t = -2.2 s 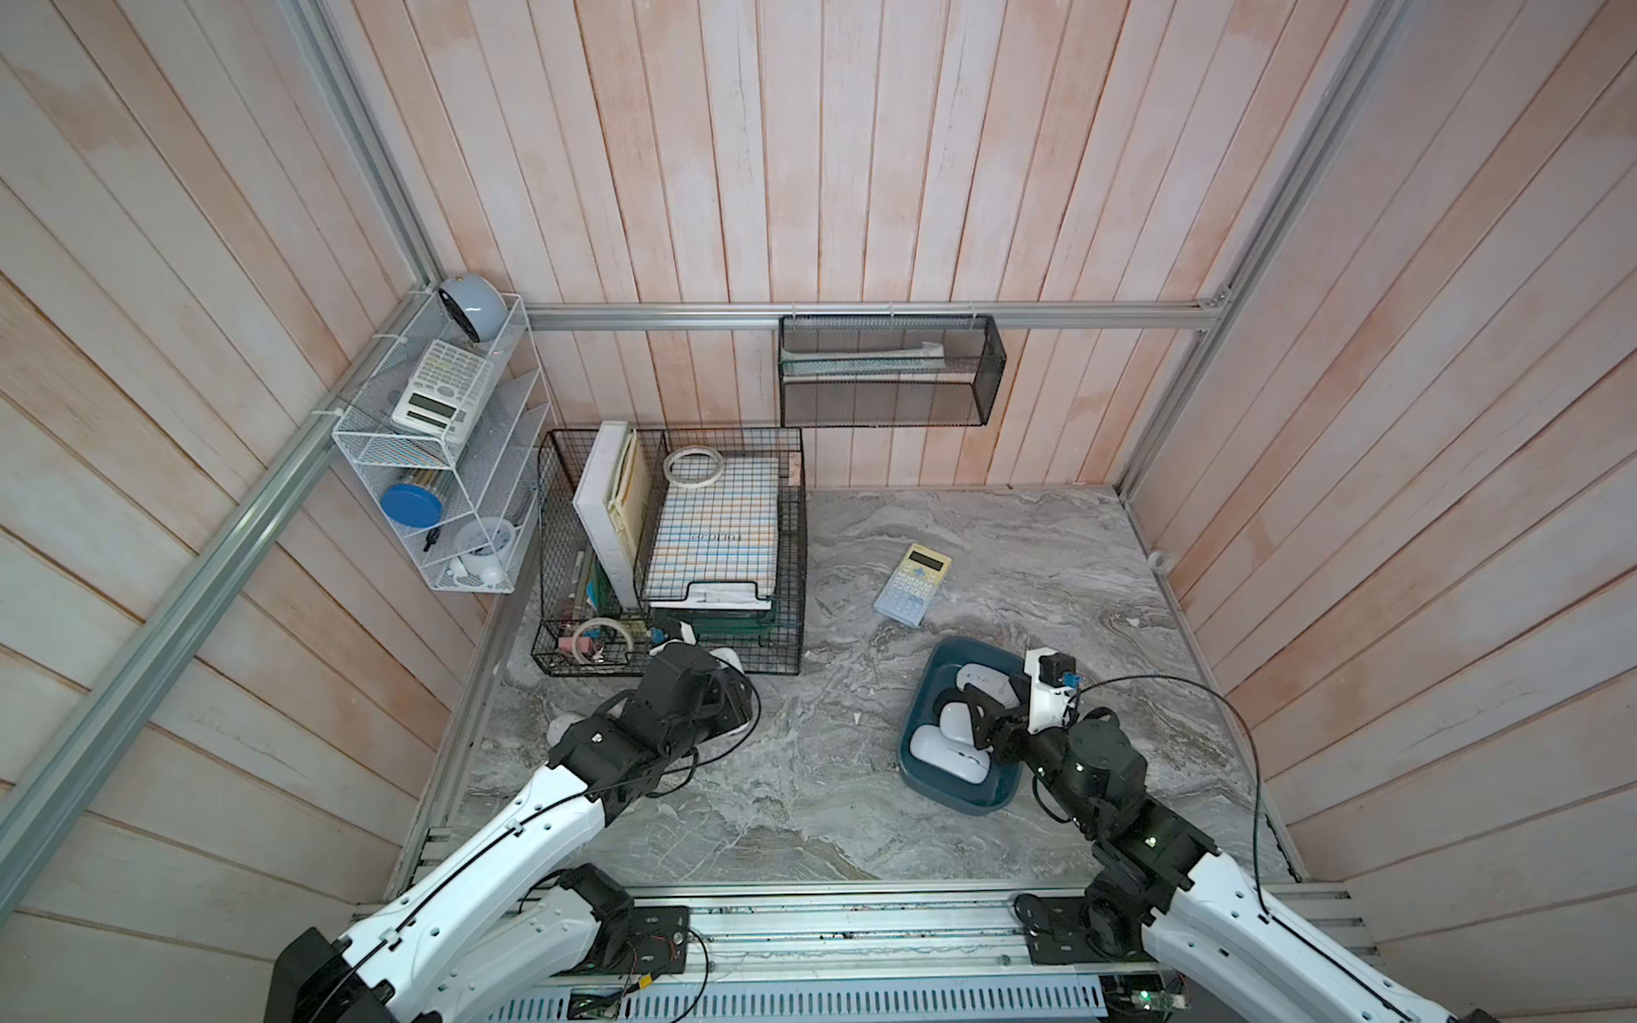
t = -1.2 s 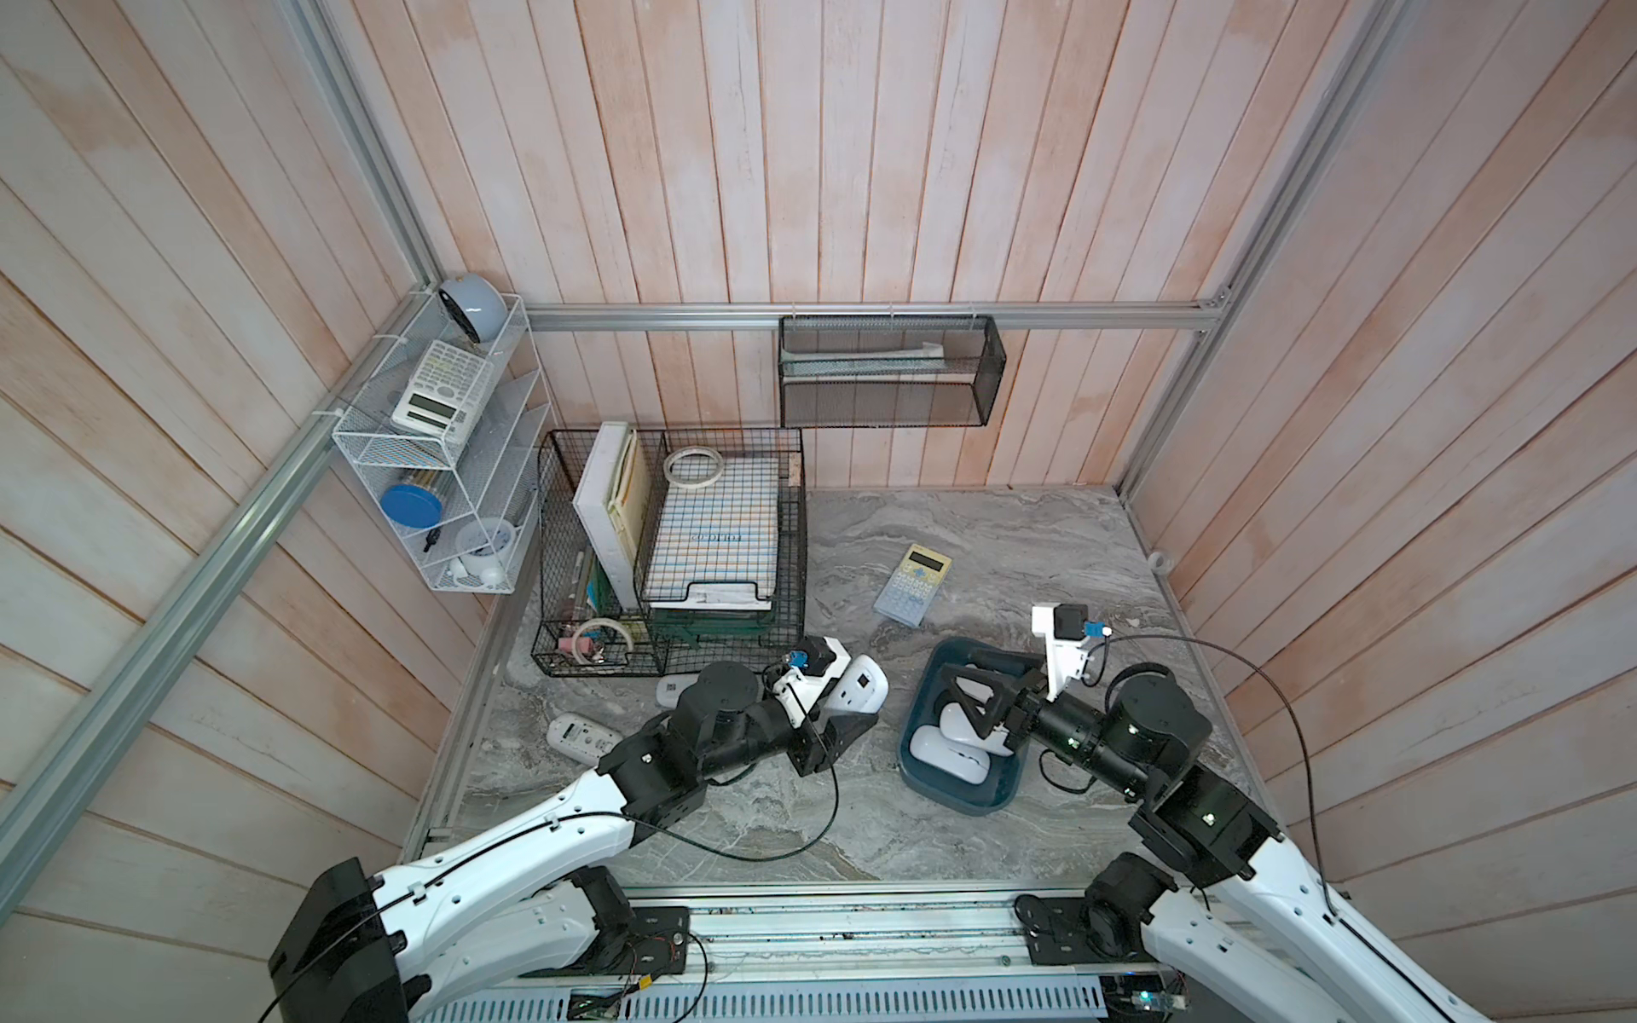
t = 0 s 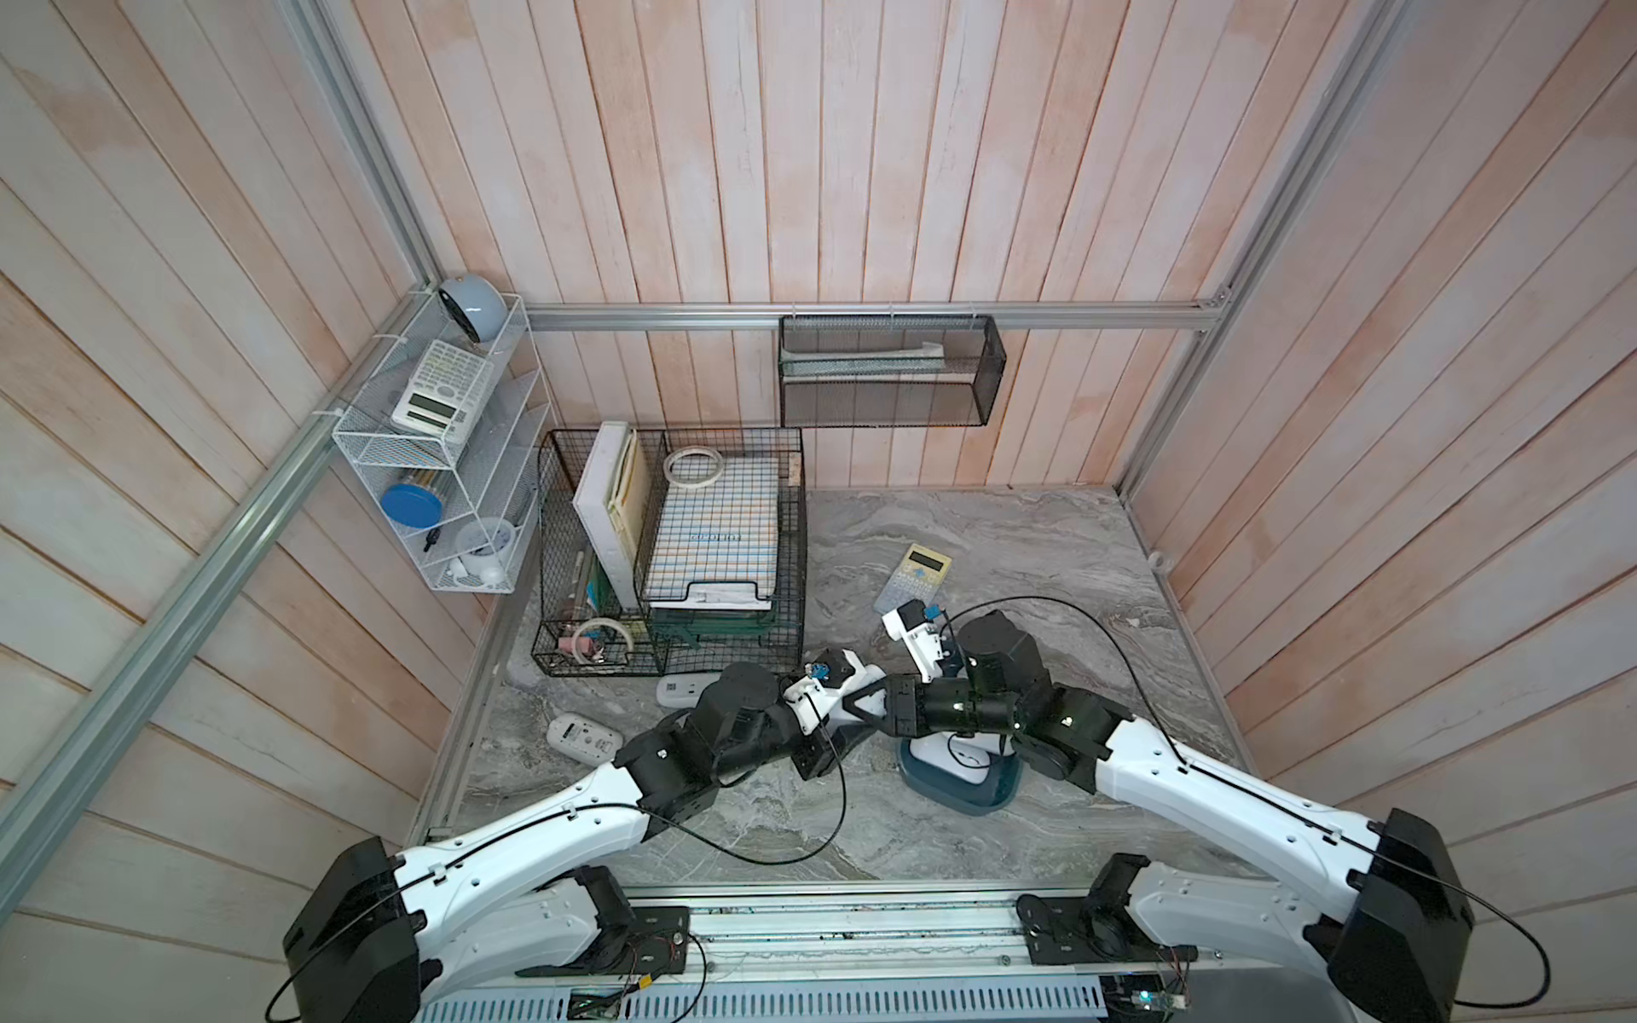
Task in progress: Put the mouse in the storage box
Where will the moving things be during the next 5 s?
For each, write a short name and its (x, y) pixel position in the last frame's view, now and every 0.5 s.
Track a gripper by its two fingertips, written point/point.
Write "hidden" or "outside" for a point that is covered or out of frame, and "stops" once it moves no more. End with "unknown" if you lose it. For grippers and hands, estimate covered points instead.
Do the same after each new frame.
white computer mouse: (862, 693) (895, 683) (982, 683) hidden hidden (985, 685) stops
robot's left gripper: (850, 687)/(875, 727) (800, 676)/(855, 720) (712, 696)/(778, 714) (682, 713)/(751, 716) (653, 722)/(718, 702) (653, 727)/(711, 697) (656, 710)/(711, 677) (657, 711)/(708, 675) (642, 710)/(690, 668) (650, 723)/(697, 684) (640, 738)/(693, 704)
robot's right gripper: (843, 704)/(854, 703) (888, 682)/(903, 680) (984, 679)/(1004, 675) (991, 672)/(1010, 666) (962, 680)/(1006, 667) (935, 694)/(975, 683) (931, 674)/(969, 663) stops

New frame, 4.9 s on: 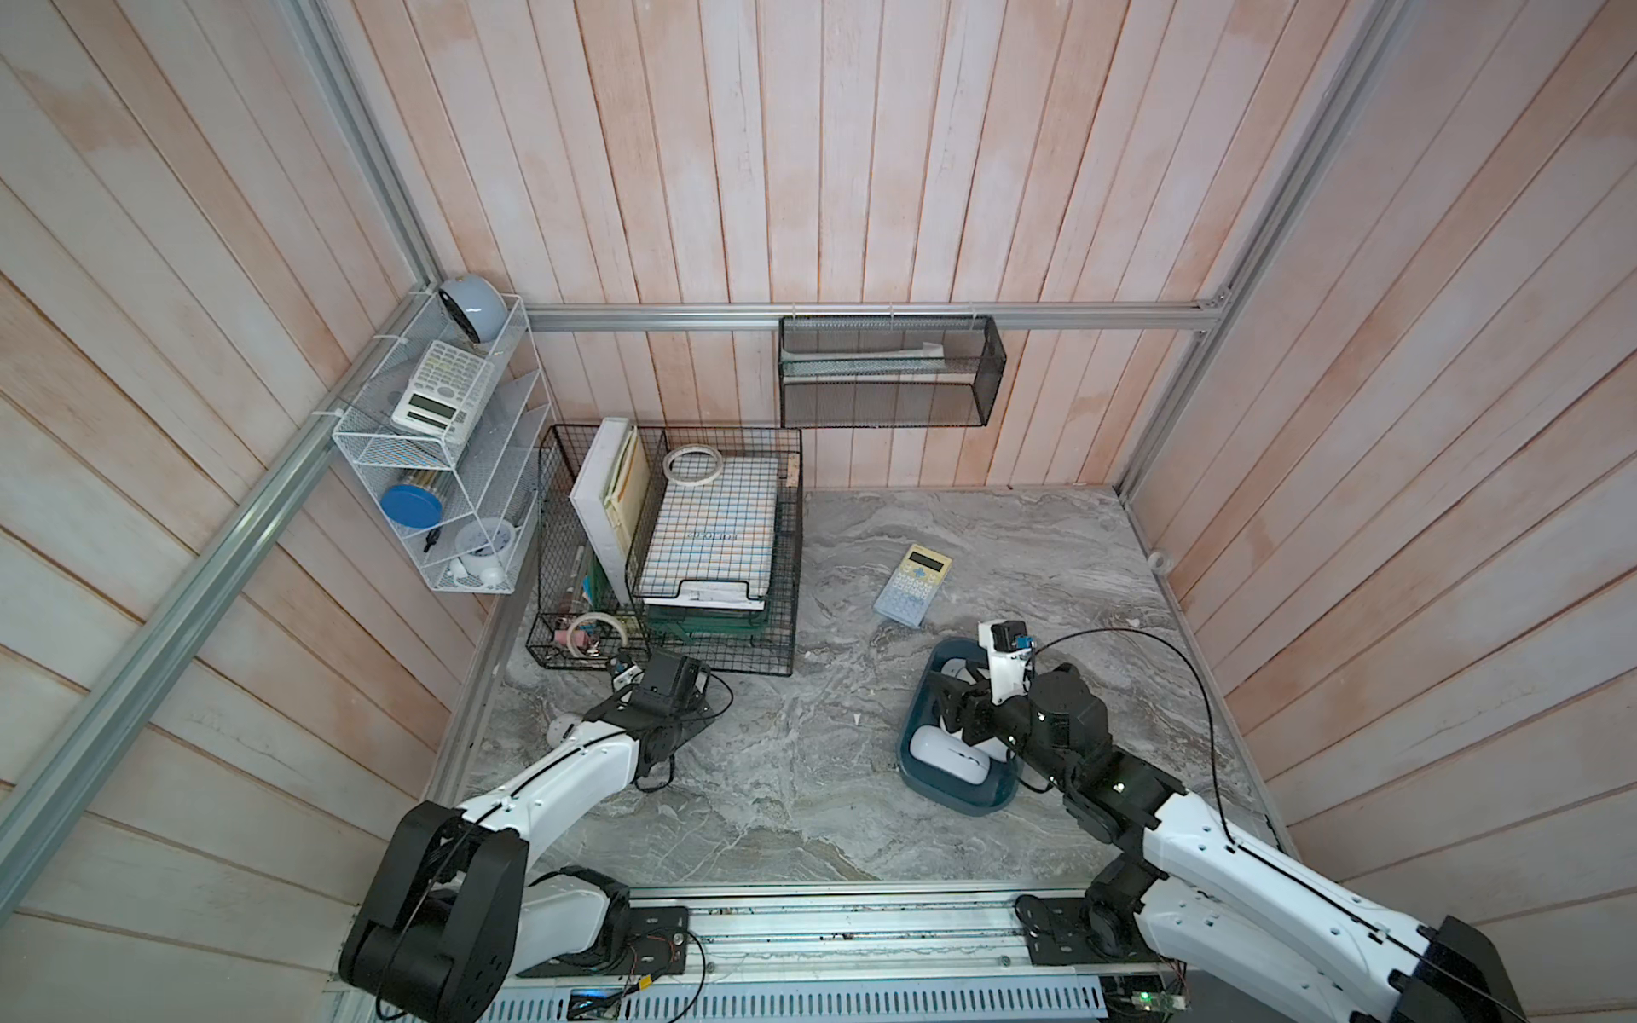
silver computer mouse: hidden hidden (679, 719) (682, 721) (688, 732) (696, 749) (781, 696) (855, 709) (867, 720) (866, 718) (897, 702)
robot's left gripper: (644, 743)/(694, 707) (645, 714)/(705, 692) (666, 712)/(712, 695) (669, 712)/(710, 696) (676, 717)/(710, 704) (686, 743)/(719, 727) (769, 680)/(797, 684) (852, 703)/(876, 737) (862, 705)/(884, 743) (860, 703)/(883, 742) (833, 684)/(878, 743)
robot's right gripper: (929, 675)/(966, 663) (929, 675)/(966, 663) (929, 675)/(966, 663) (929, 675)/(966, 663) (929, 675)/(966, 663) (929, 675)/(966, 663) (929, 676)/(963, 663) (911, 679)/(933, 667) (863, 713)/(885, 705) (857, 720)/(868, 716) (878, 697)/(891, 693)

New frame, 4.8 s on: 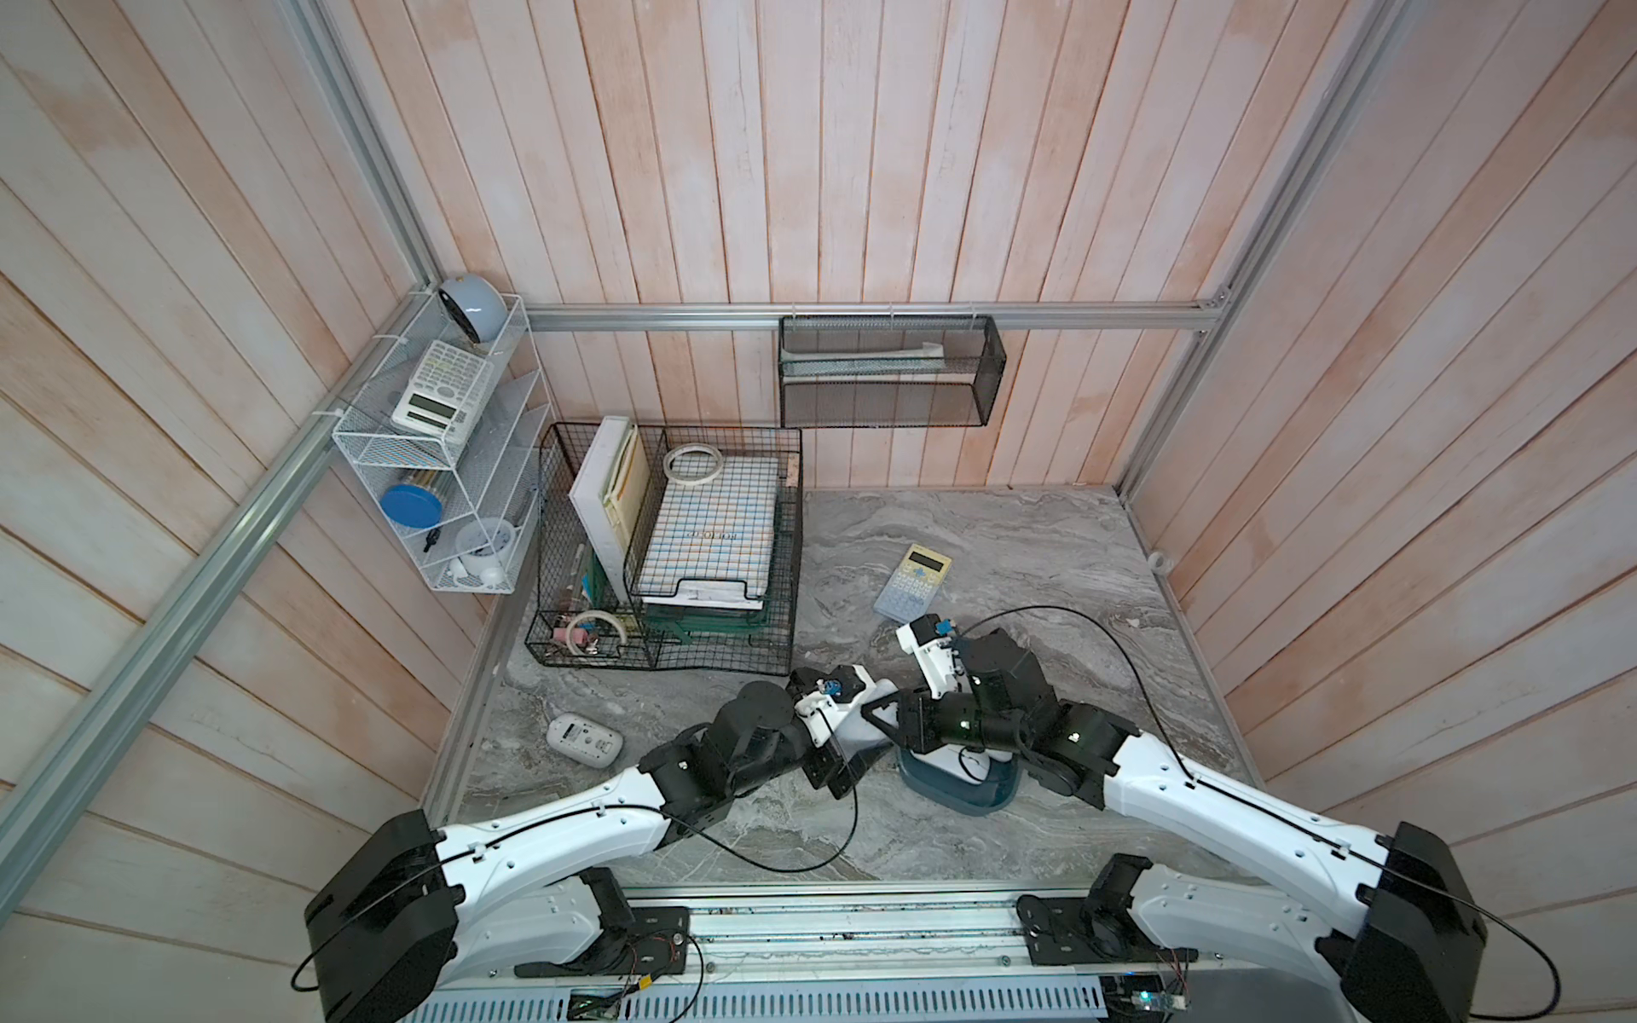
silver computer mouse: (864, 716) (946, 680) (969, 680) (967, 685) (965, 716) (954, 752) (947, 764) stops
robot's left gripper: (848, 683)/(890, 746) (771, 676)/(831, 716) (675, 691)/(746, 696) (647, 704)/(718, 697) (639, 709)/(710, 698) (622, 724)/(692, 705) (611, 735)/(680, 708) (572, 774)/(631, 724) (544, 780)/(593, 719) (573, 780)/(615, 726) (573, 766)/(602, 728)
robot's right gripper: (863, 712)/(875, 708) (941, 675)/(958, 672) (981, 693)/(1001, 689) (985, 697)/(1005, 692) (982, 702)/(1001, 696) (944, 724)/(978, 708) (923, 708)/(969, 693) (914, 701)/(955, 689) stops

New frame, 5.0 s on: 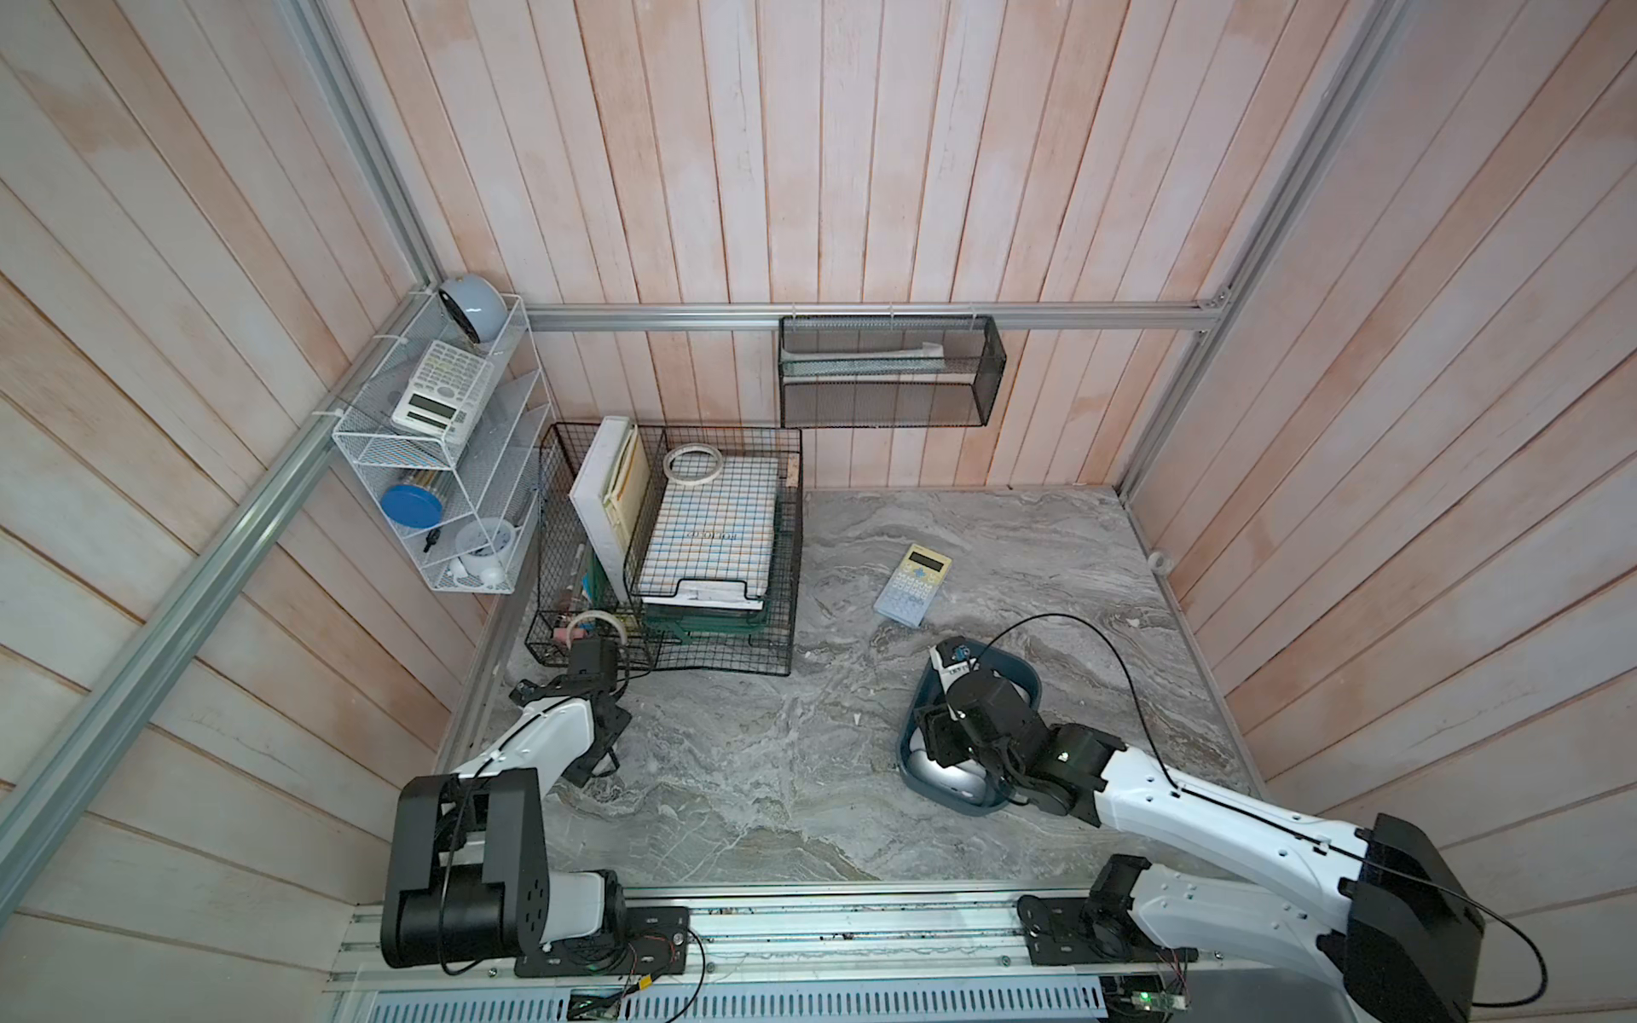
grey-white computer mouse: hidden hidden (740, 684) (849, 722) (880, 734) (880, 734) (950, 692) (967, 684) (977, 745) (980, 760) (980, 760)
robot's left gripper: (573, 766)/(602, 728) (596, 745)/(622, 712) (740, 706)/(776, 707) (840, 724)/(869, 756) (864, 720)/(890, 757) (856, 714)/(890, 760) (790, 696)/(847, 744) (694, 691)/(765, 711) (634, 679)/(709, 676) (541, 676)/(610, 647) (553, 654)/(618, 632)
robot's right gripper: (916, 713)/(954, 700) (914, 710)/(951, 698) (929, 677)/(965, 675) (902, 684)/(926, 685) (865, 719)/(884, 724) (851, 731)/(861, 733) (948, 676)/(965, 677) (985, 725)/(1006, 722) (953, 694)/(1010, 679) (1046, 632)/(1104, 647) (1082, 632)/(1138, 656)

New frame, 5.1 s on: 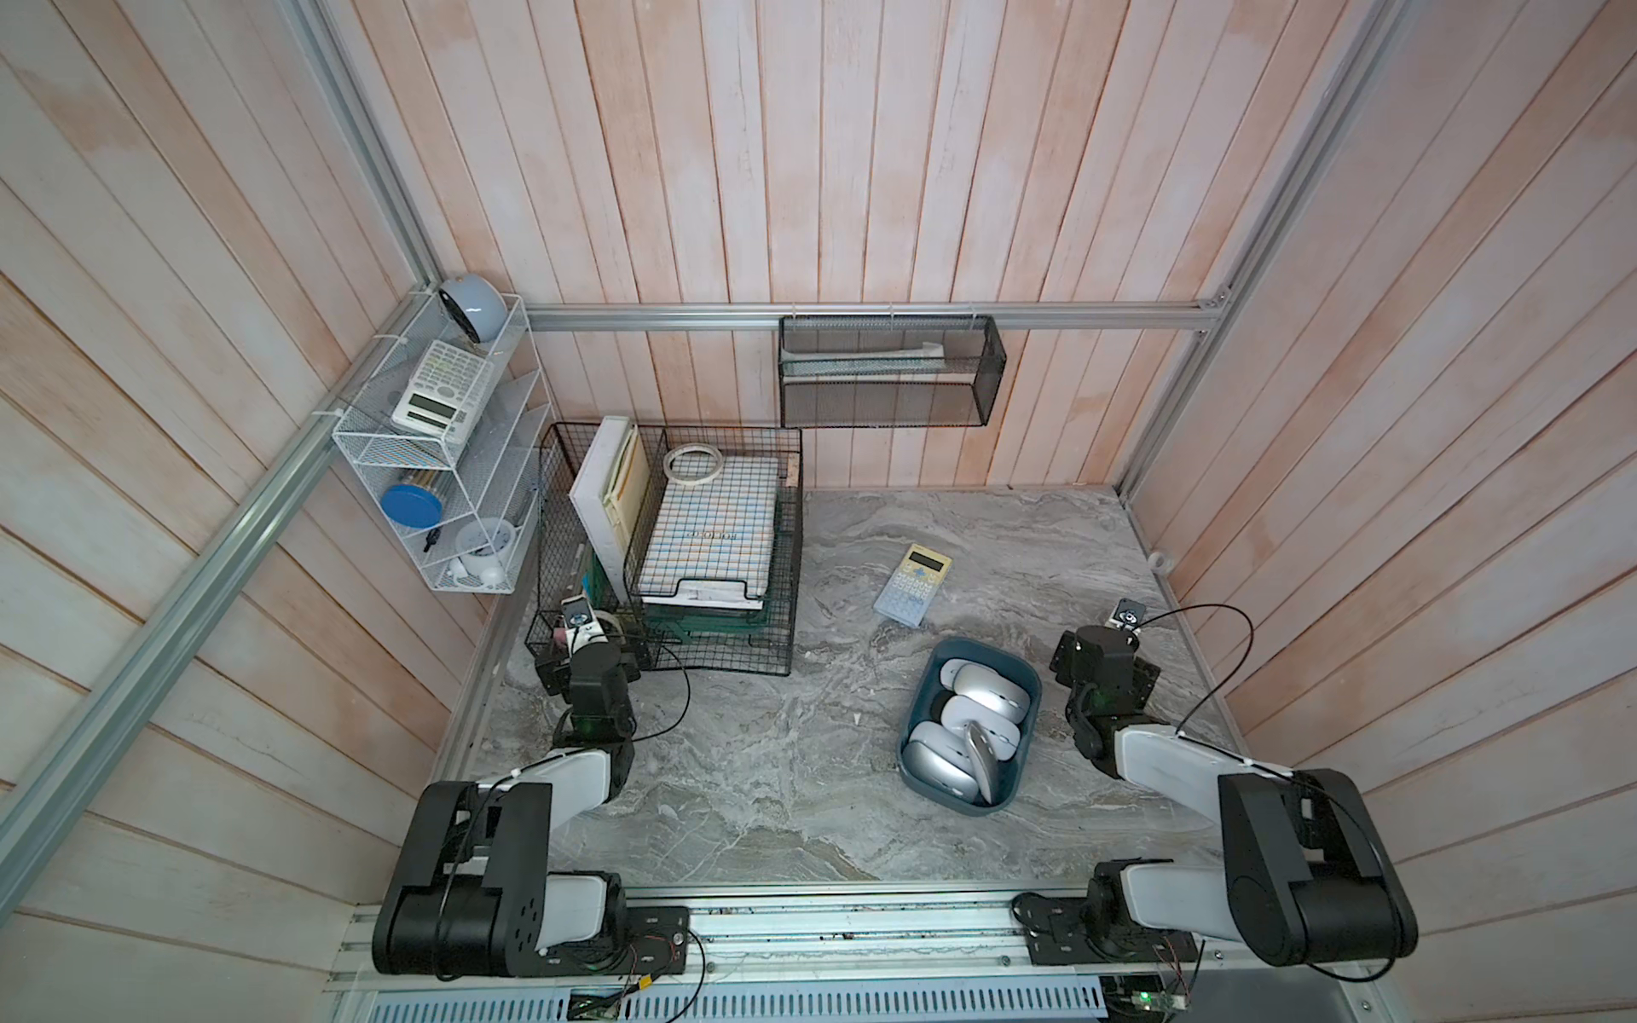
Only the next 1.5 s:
robot's right gripper: (1080, 637)/(1136, 659) (1049, 644)/(1104, 654) (1044, 614)/(1107, 626) (1044, 614)/(1107, 626)

